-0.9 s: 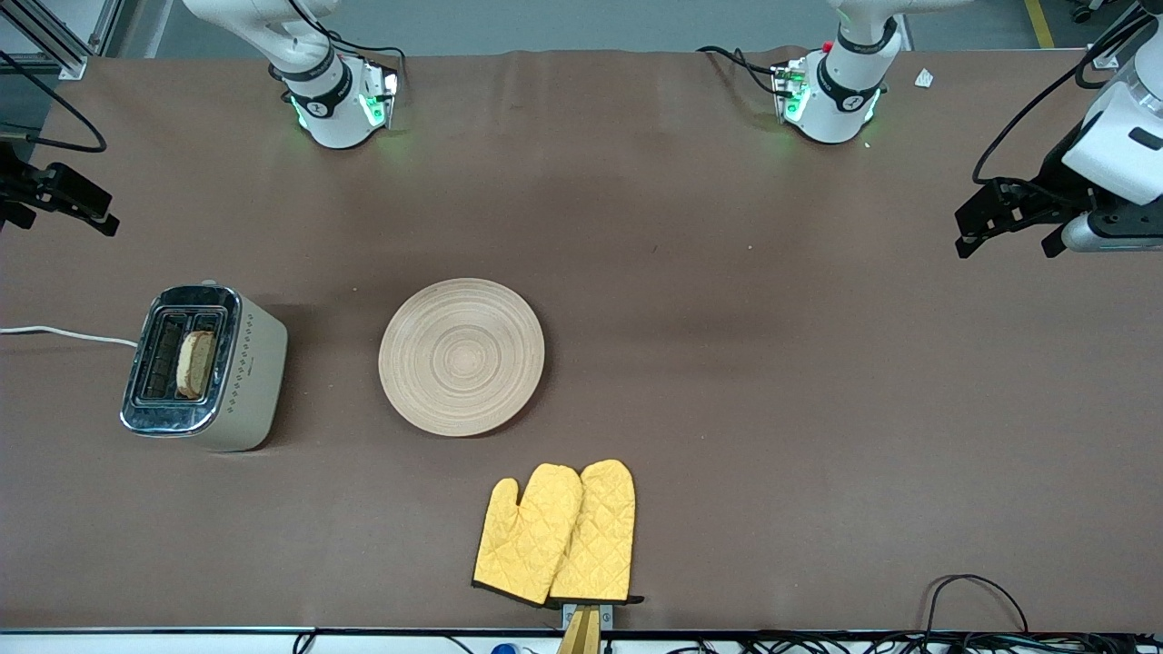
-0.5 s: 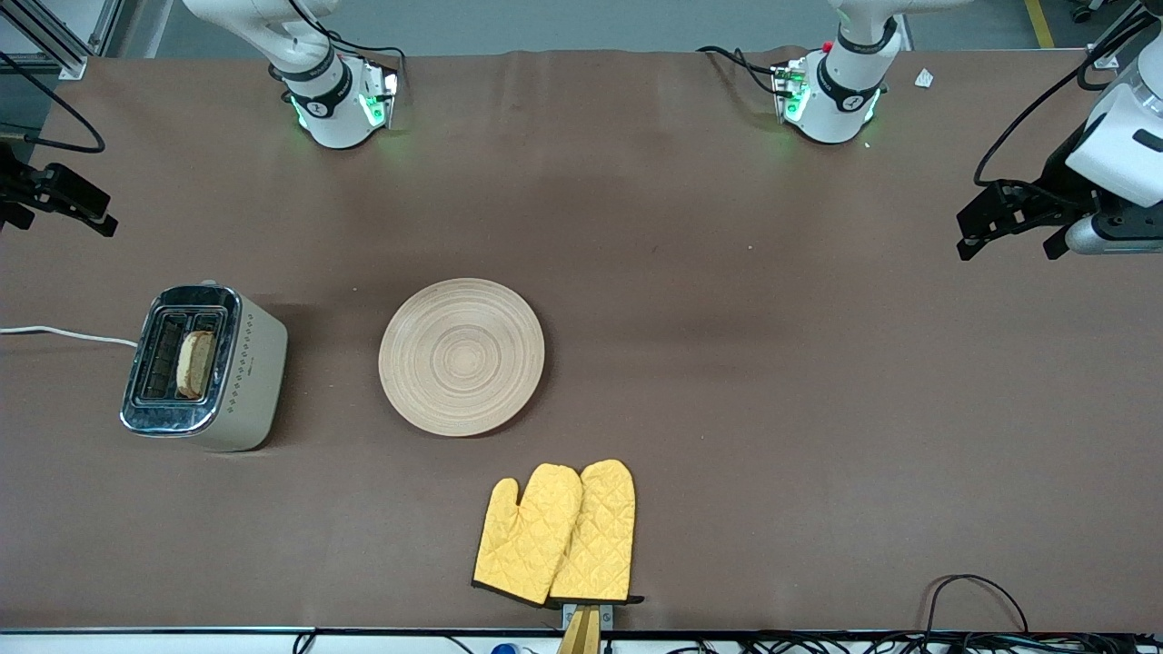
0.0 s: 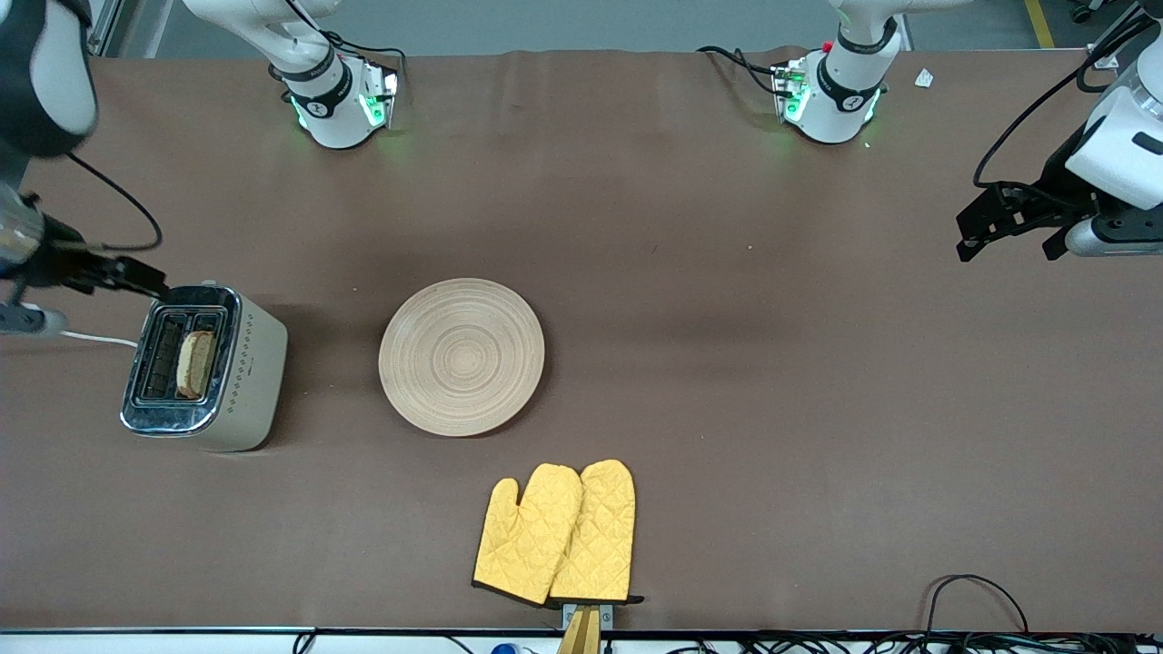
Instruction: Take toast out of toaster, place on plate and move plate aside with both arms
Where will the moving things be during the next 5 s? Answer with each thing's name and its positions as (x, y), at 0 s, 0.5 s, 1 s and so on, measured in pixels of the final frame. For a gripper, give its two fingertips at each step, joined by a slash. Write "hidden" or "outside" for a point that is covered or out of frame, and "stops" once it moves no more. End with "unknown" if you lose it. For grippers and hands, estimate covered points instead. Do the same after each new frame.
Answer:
slice of toast: (205, 363) (205, 363) (205, 363) (205, 363) (205, 363) (190, 362) (255, 363) (377, 364) (454, 363) (435, 357) (431, 356)
robot's left gripper: (963, 256)/(1041, 254) (963, 256)/(1041, 254) (963, 256)/(1041, 255) (963, 256)/(1041, 255) (963, 257)/(1041, 255) (963, 257)/(1041, 255) (963, 257)/(1041, 255) (964, 257)/(1041, 255) (964, 257)/(1041, 255) (964, 257)/(1041, 255) (892, 267)/(955, 272)
robot's right gripper: (94, 287)/(162, 294) (152, 330)/(210, 336) (177, 333)/(212, 338) (165, 347)/(198, 352) (182, 349)/(199, 352) (180, 355)/(184, 355) (220, 350)/(224, 350) (389, 356)/(392, 357) (446, 344)/(449, 344) (403, 336)/(406, 336) (370, 332)/(398, 335)

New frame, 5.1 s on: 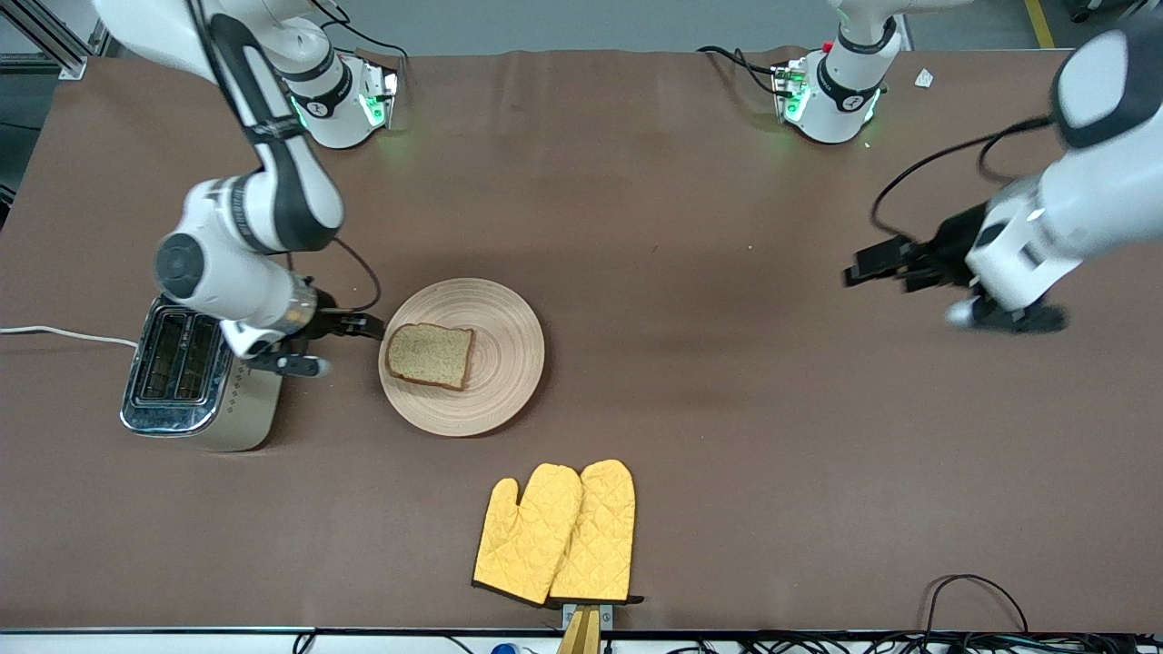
slice of toast: (431, 356) (431, 356) (431, 356) (431, 356) (431, 360) (529, 376) (710, 372) (796, 356) stops
round wooden plate: (462, 356) (462, 356) (462, 356) (462, 356) (459, 363) (566, 383) (749, 379) (832, 362) stops
robot's left gripper: (846, 280)/(899, 286) (641, 354)/(678, 357) (527, 356)/(561, 361) (503, 352)/(527, 356) (508, 360)/(513, 362) (628, 400)/(631, 401) (828, 399)/(829, 401) (888, 379)/(888, 381) (905, 379)/(906, 388) (966, 401)/(1005, 433) (992, 336)/(1067, 343)
robot's right gripper: (341, 331)/(377, 335) (156, 313)/(217, 320) (39, 259)/(118, 262) (3, 258)/(82, 262) outside/(70, 260) outside/(71, 260) stops

